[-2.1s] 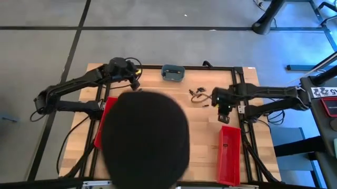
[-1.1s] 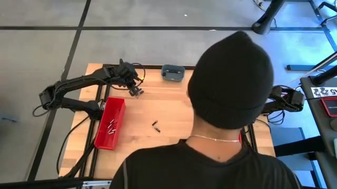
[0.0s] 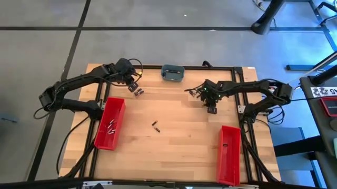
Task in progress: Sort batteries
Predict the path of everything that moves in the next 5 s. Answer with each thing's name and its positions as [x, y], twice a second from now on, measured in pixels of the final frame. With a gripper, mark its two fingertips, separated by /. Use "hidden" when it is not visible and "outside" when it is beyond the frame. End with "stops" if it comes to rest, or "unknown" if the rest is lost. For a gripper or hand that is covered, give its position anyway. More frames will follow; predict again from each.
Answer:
black battery: [205, 106] hidden hidden hidden [227, 149] stops
robot's right gripper: [207, 107]/[207, 104] [207, 102]/[207, 102] [221, 116]/[221, 115] [237, 133]/[237, 133] [235, 141]/[236, 138] [217, 117]/[219, 113] [210, 99]/[216, 97] [211, 97]/[218, 95] [213, 97]/[215, 96] [212, 93]/[212, 93] [231, 126]/[231, 126]

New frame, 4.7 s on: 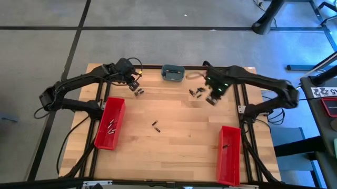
robot's right gripper: [213, 98]/[213, 98] [231, 136]/[231, 135] [231, 142]/[231, 140] [217, 120]/[219, 117] [217, 101]/[222, 96] [217, 101]/[220, 97] [213, 99]/[214, 99] [222, 127]/[222, 126] [227, 143]/[227, 143] [224, 143]/[224, 142] [231, 147]/[232, 140]

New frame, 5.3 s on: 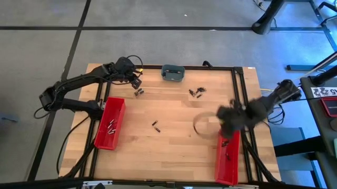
black battery: [228, 156] [228, 156] [228, 156] [228, 156] [228, 156] hidden hidden hidden [220, 159] stops
black battery: [199, 96] hidden hidden hidden hidden hidden hidden hidden [222, 159] [223, 164] [224, 166]
robot's right gripper: [220, 124]/[222, 117] [200, 103]/[199, 97] [200, 99]/[200, 94] [202, 104]/[202, 103] [217, 132]/[217, 132] [228, 156]/[228, 156] [222, 158]/[222, 158] [225, 161]/[225, 155] [220, 142]/[220, 135] [201, 96]/[202, 90] [192, 94]/[192, 90]

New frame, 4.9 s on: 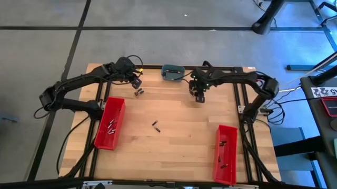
black and copper battery: [192, 93] hidden hidden [185, 99] [178, 105] [172, 111] [163, 118] [159, 121] stops
black and copper battery: hidden hidden hidden hidden hidden [176, 102] [170, 106] [163, 111] [156, 115] [154, 117] [154, 117]
robot's right gripper: [194, 95]/[194, 90] [191, 97]/[193, 91] [191, 100]/[193, 95] [190, 104]/[191, 99] [193, 95]/[192, 89] [197, 95]/[195, 91] [193, 94]/[193, 94] [208, 108]/[208, 107] [221, 143]/[221, 143] [226, 144]/[226, 144] [228, 145]/[228, 144]

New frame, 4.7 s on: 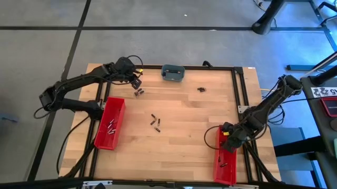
black and copper battery: [154, 117] [154, 117] [154, 117] [154, 117] [154, 117] [154, 117] [154, 117] [154, 117] [154, 117] hidden [173, 86]
robot's left gripper: [136, 76]/[138, 77] [136, 76]/[138, 77] [136, 76]/[138, 77] [138, 73]/[140, 74] [134, 79]/[136, 79] [142, 86]/[143, 87] [143, 88]/[145, 89] [154, 108]/[153, 112] [154, 115]/[152, 119] [153, 115]/[153, 116] [172, 91]/[172, 91]
robot's right gripper: [228, 144]/[228, 143] [228, 145]/[228, 144] [226, 147]/[227, 145] [219, 96]/[221, 95] [204, 89]/[206, 87] [198, 94]/[201, 90] [202, 96]/[204, 91] [190, 114]/[190, 107] [189, 118]/[190, 111] [189, 116]/[191, 110] [181, 92]/[182, 86]

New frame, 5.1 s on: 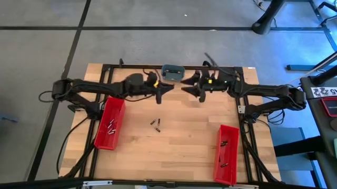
black battery: [224, 165] [224, 165] [224, 165] [224, 165] [224, 165] [224, 165] [223, 164] [219, 160] stops
black and copper battery: [173, 86] [173, 82] [182, 78] [189, 74] hidden hidden hidden hidden [224, 132] stops
robot's left gripper: [173, 86]/[173, 87] [172, 82]/[172, 82] [172, 83]/[172, 84] [166, 91]/[168, 95] [165, 92]/[167, 95] [165, 92]/[167, 95] [165, 92]/[167, 95] [165, 93]/[167, 97] [150, 116]/[152, 120] [152, 117]/[153, 122] [153, 116]/[153, 116]
robot's right gripper: [181, 87]/[180, 81] [169, 82]/[169, 77] [169, 82]/[169, 82] [197, 82]/[197, 81] [227, 144]/[227, 143] [226, 142]/[227, 141] [223, 138]/[224, 137] [223, 140]/[224, 136] [211, 99]/[214, 97] [205, 97]/[208, 94] [204, 97]/[206, 94]

